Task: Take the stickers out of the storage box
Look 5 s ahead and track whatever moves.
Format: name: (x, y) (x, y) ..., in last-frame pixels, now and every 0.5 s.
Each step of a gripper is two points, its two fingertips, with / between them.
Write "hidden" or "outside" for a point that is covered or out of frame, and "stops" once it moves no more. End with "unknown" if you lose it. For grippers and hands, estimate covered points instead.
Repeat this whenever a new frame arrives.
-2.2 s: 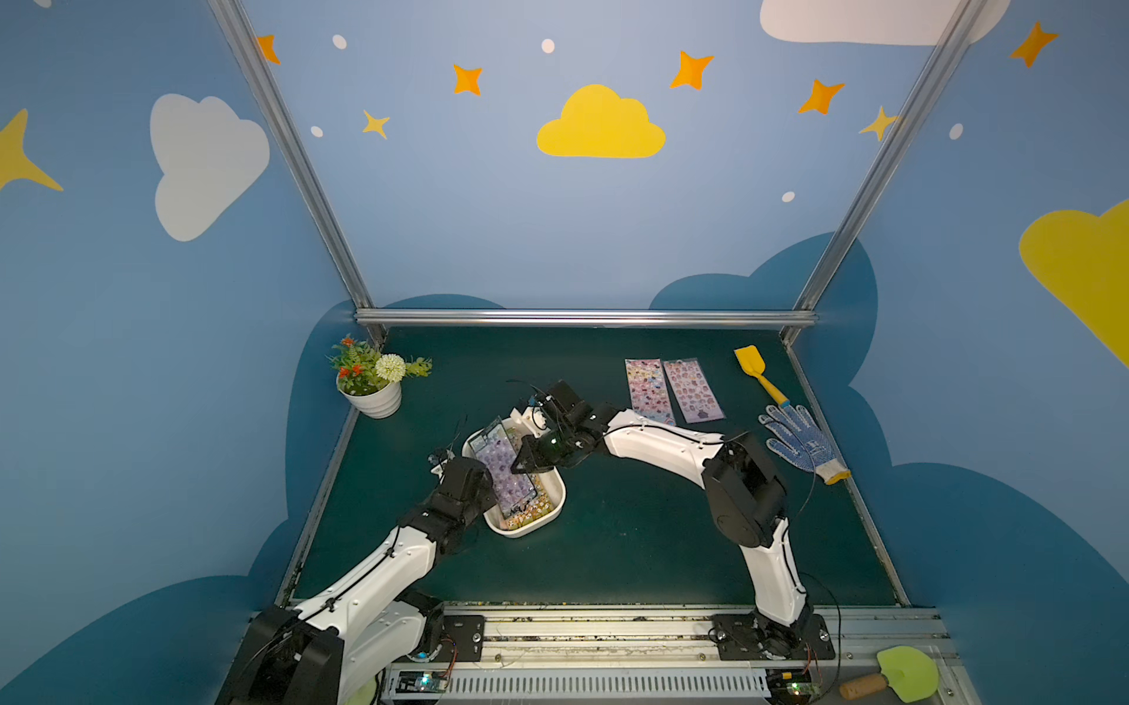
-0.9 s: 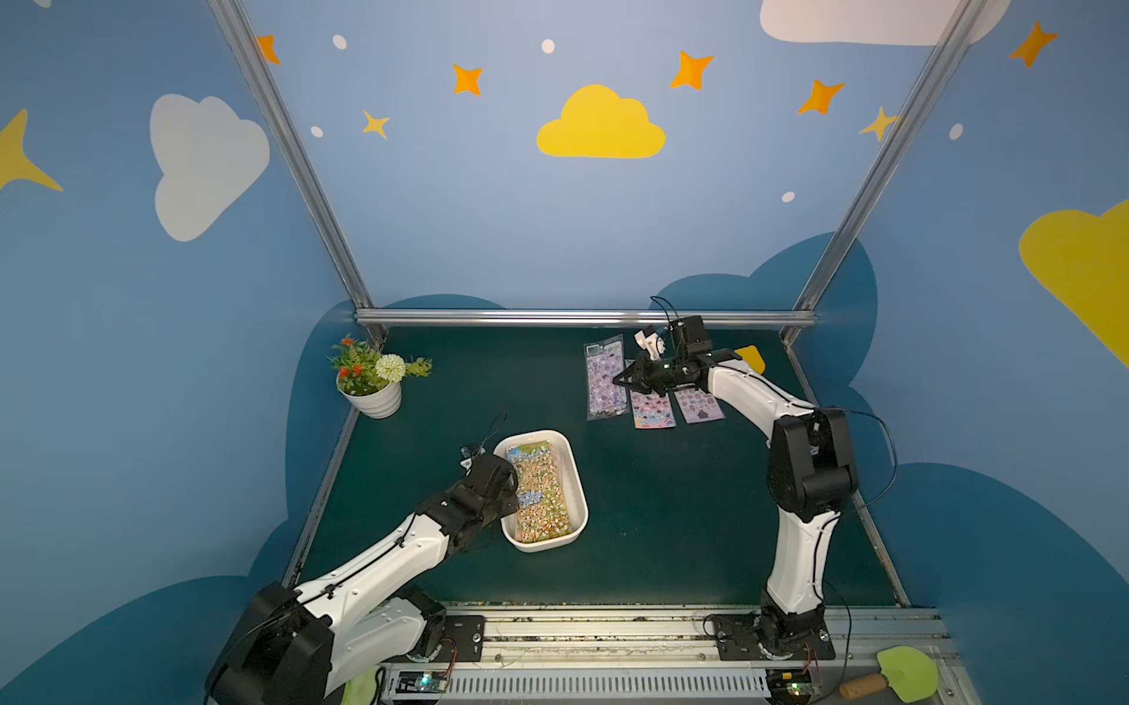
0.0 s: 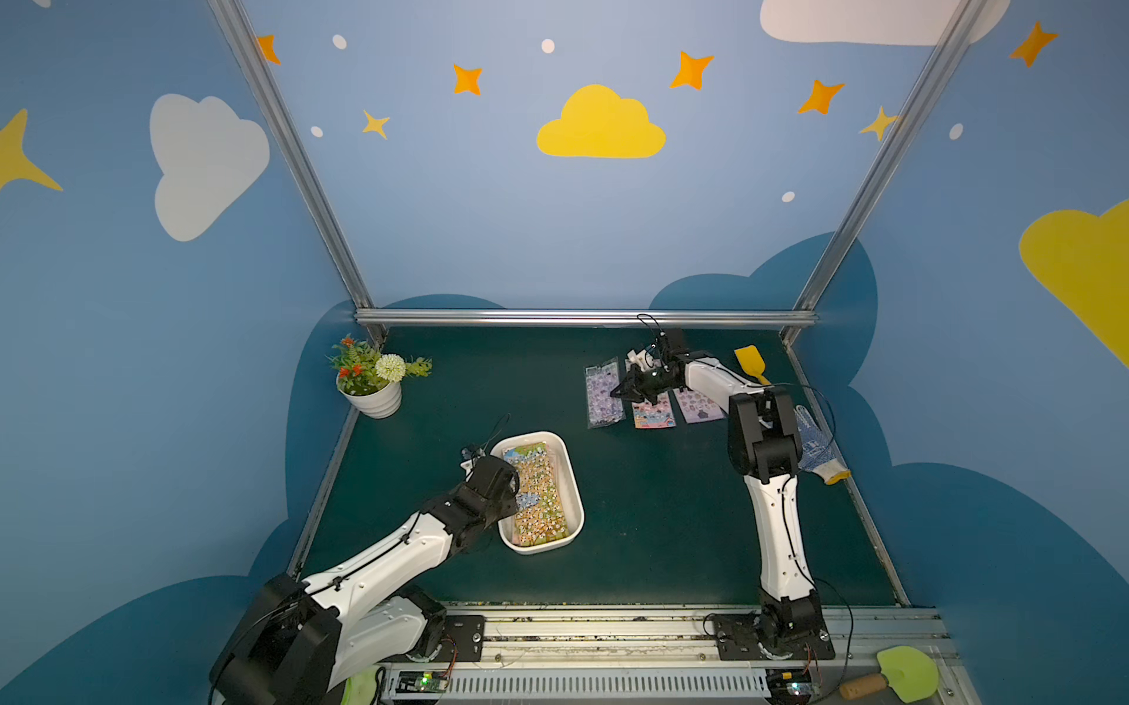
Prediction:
white storage box: (538, 492) (538, 492) (537, 492) (523, 485) (493, 479) (477, 471) (481, 430) (481, 429) (476, 443) stops
yellow-green sticker sheet: (534, 493) (534, 493) (533, 493) (520, 488) (492, 483) (477, 475) (481, 435) (481, 435) (477, 449) stops
robot's left gripper: (495, 497)/(509, 493) (491, 499)/(507, 494) (492, 498)/(503, 494) (489, 494)/(490, 494) (458, 490)/(459, 489) (444, 500)/(444, 499) (456, 442)/(457, 441) (446, 443)/(447, 442) (441, 452)/(442, 451) (432, 456)/(433, 455) (434, 460)/(435, 459)
robot's right gripper: (612, 394)/(612, 394) (616, 395)/(620, 398) (617, 391)/(628, 397) (622, 365)/(636, 372) (588, 382)/(603, 384) (514, 418)/(527, 411) (531, 404)/(545, 401) (511, 414)/(524, 406) (480, 431)/(493, 424) (477, 431)/(493, 422) (471, 442)/(492, 428)

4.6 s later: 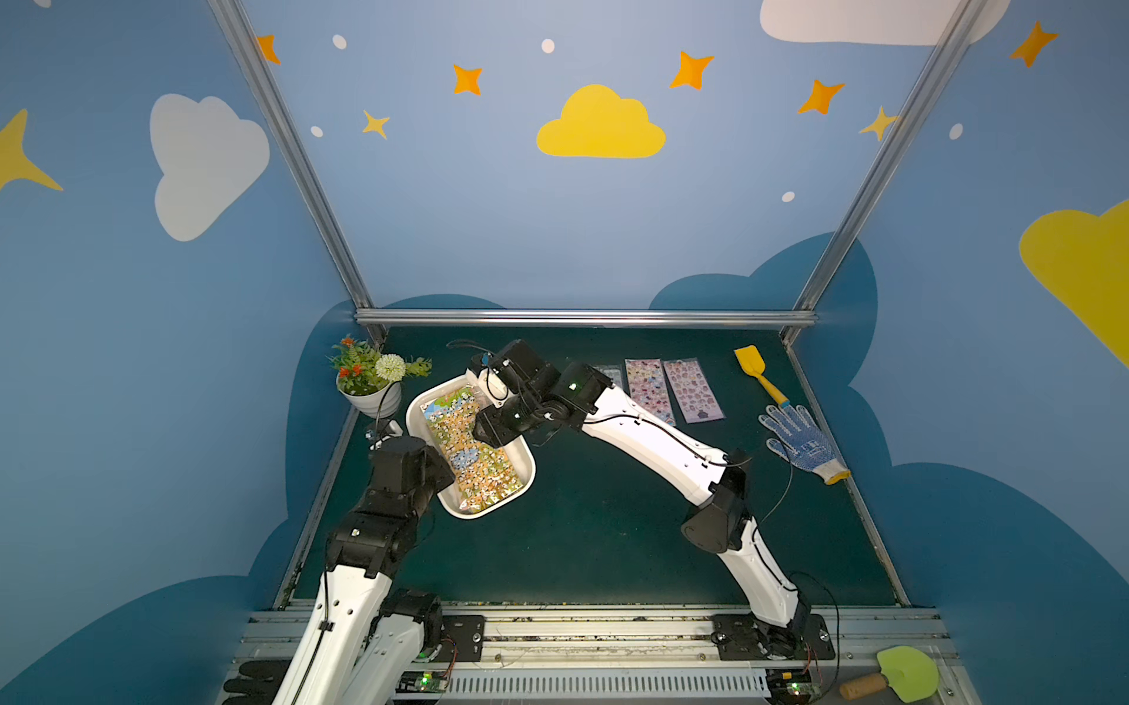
yellow-green sticker sheet: (473, 449) (475, 455) (473, 456) (470, 458) (468, 460) (468, 457) (469, 454) (471, 445) (487, 423) (538, 380) (574, 360)
robot's right gripper: (475, 433)/(492, 423) (470, 443)/(493, 427) (467, 444)/(491, 427) (463, 441)/(483, 431) (471, 435)/(481, 431) (474, 435)/(479, 433) (478, 434)/(478, 434) (481, 423)/(481, 423) (498, 405)/(498, 405) (551, 363)/(551, 363) (599, 344)/(599, 344)

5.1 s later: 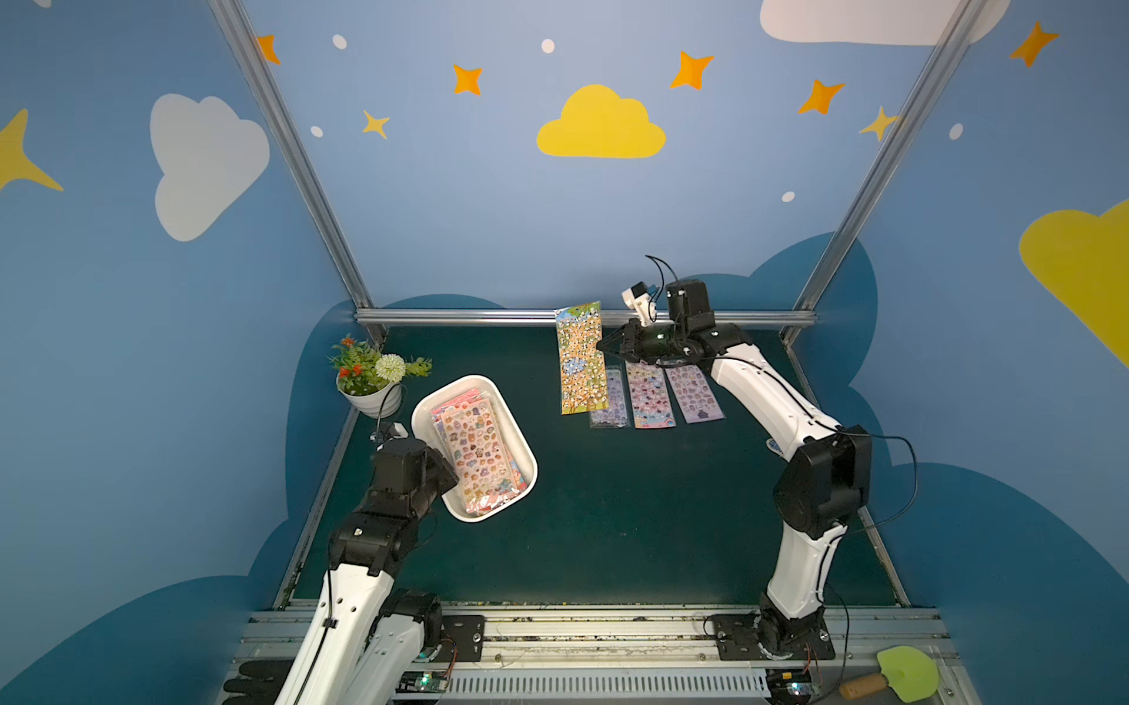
white storage box: (475, 448) (473, 448) (475, 448) (475, 448) (475, 448) (475, 448) (480, 449) (519, 460) (552, 469) (572, 471) (577, 474)
yellow-green sticker sheet: (580, 358) (566, 386) (561, 388) (563, 398) stops
pale pink sticker sheet: (478, 449) (476, 448) (477, 448) (478, 448) (478, 448) (478, 449) (483, 451) (519, 462) (552, 471) (568, 473) (573, 476)
red and blue sticker sheet: (478, 455) (476, 455) (477, 455) (478, 455) (478, 455) (478, 455) (483, 456) (519, 467) (552, 474) (568, 476) (573, 479)
robot's left gripper: (439, 459)/(440, 459) (437, 458)/(439, 458) (439, 458)/(441, 458) (440, 459)/(441, 458) (440, 459)/(441, 458) (441, 459)/(442, 458) (444, 459)/(445, 459) (482, 463)/(483, 463) (516, 468)/(517, 468) (537, 468)/(538, 468) (540, 471)/(547, 470)
robot's right gripper: (596, 346)/(596, 346) (580, 372)/(580, 372) (570, 375)/(570, 375) (576, 385)/(576, 385) (579, 385)/(580, 386) (578, 383)/(584, 389) (579, 369)/(591, 378) (595, 358)/(610, 365) (628, 400)/(645, 405) (635, 444)/(653, 446) (622, 465)/(641, 463)

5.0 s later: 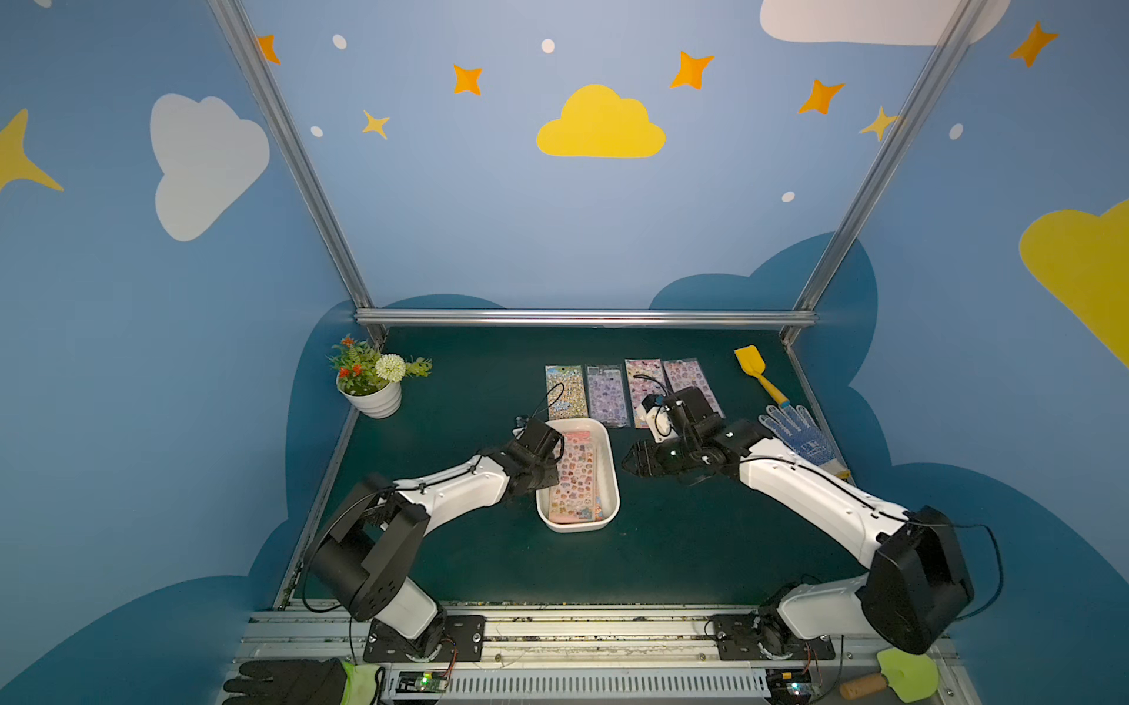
white storage box: (577, 474) (577, 474) (577, 474) (577, 475) (577, 476) (597, 466) (628, 472) (642, 475) stops
pale pink sticker sheet: (573, 476) (573, 476) (573, 476) (573, 476) (574, 478) (593, 468) (625, 474) (638, 478) stops
red and blue sticker sheet: (573, 479) (573, 479) (573, 479) (573, 480) (574, 481) (593, 471) (625, 478) (638, 481) stops
robot's left gripper: (540, 471)/(546, 471) (525, 457)/(555, 453) (499, 468)/(533, 463) (480, 481)/(514, 475) (471, 470)/(506, 469) (500, 449)/(525, 450) (578, 444)/(592, 447) (628, 459)/(634, 460) (637, 470)/(643, 471) (653, 469)/(660, 470) (640, 453)/(663, 458)
robot's right gripper: (623, 464)/(642, 462) (611, 459)/(632, 456) (602, 468)/(620, 464) (606, 479)/(613, 478) (606, 473)/(606, 473) (629, 463)/(630, 463) (663, 480)/(664, 480) (675, 486)/(676, 486) stops

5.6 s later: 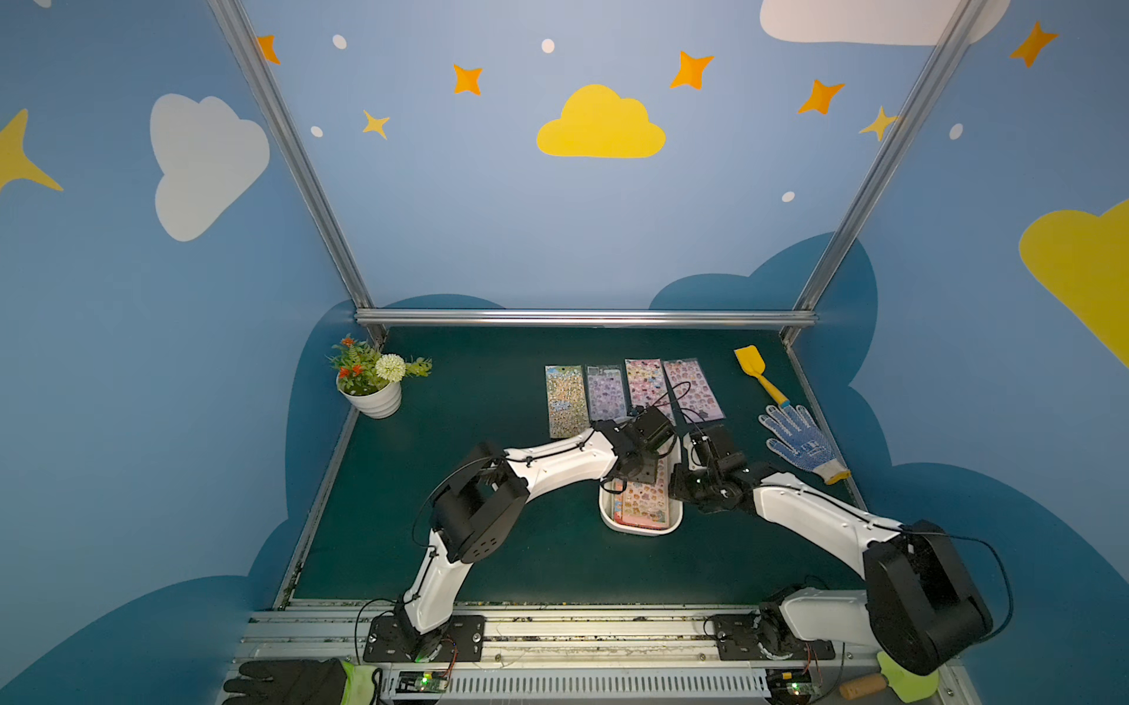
pale pink sticker sheet: (646, 476) (647, 475) (650, 475) (653, 473) (654, 471) (653, 472) (642, 469) (619, 455) (572, 433) (520, 413) (521, 400)
robot's left gripper: (623, 463)/(649, 469) (623, 463)/(650, 469) (633, 464)/(649, 467) (643, 456)/(654, 458) (640, 462)/(647, 463) (637, 457)/(638, 457) (635, 448)/(635, 448) (611, 435)/(611, 435) (553, 406)/(553, 406) (503, 394)/(503, 394) (508, 383)/(508, 383)

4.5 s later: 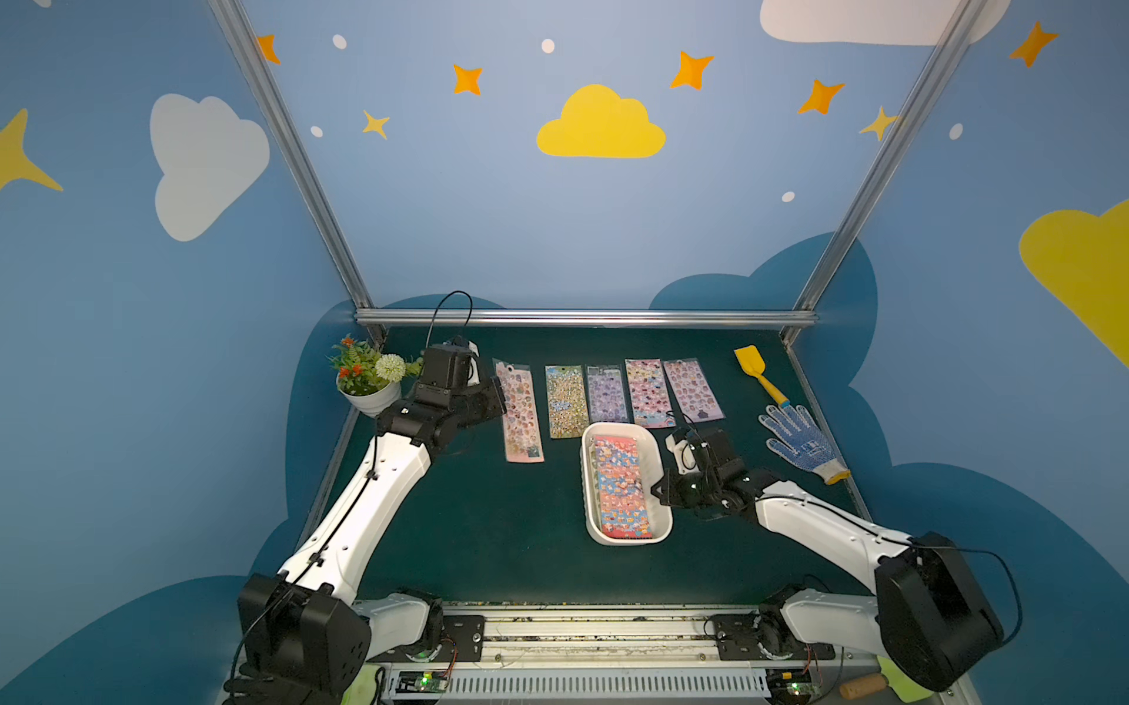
pale pink sticker sheet: (519, 412) (521, 399) (524, 386) (522, 390) stops
robot's left gripper: (502, 393)/(502, 393) (508, 382)/(508, 382) (509, 367)/(509, 367) (508, 370)/(508, 370) (507, 374)/(508, 374) (501, 379)/(510, 375) (495, 374)/(510, 369) (499, 374)/(517, 369) (523, 387)/(545, 390) (559, 433)/(572, 437) (604, 457)/(611, 460)
robot's right gripper: (652, 490)/(653, 490) (650, 493)/(651, 493) (650, 492)/(650, 492) (649, 491)/(649, 491) (648, 493)/(649, 493) (649, 493)/(649, 493) (651, 491)/(651, 492) (658, 488)/(659, 488) (666, 490)/(666, 490) (673, 494)/(673, 494) (675, 497)/(676, 497)

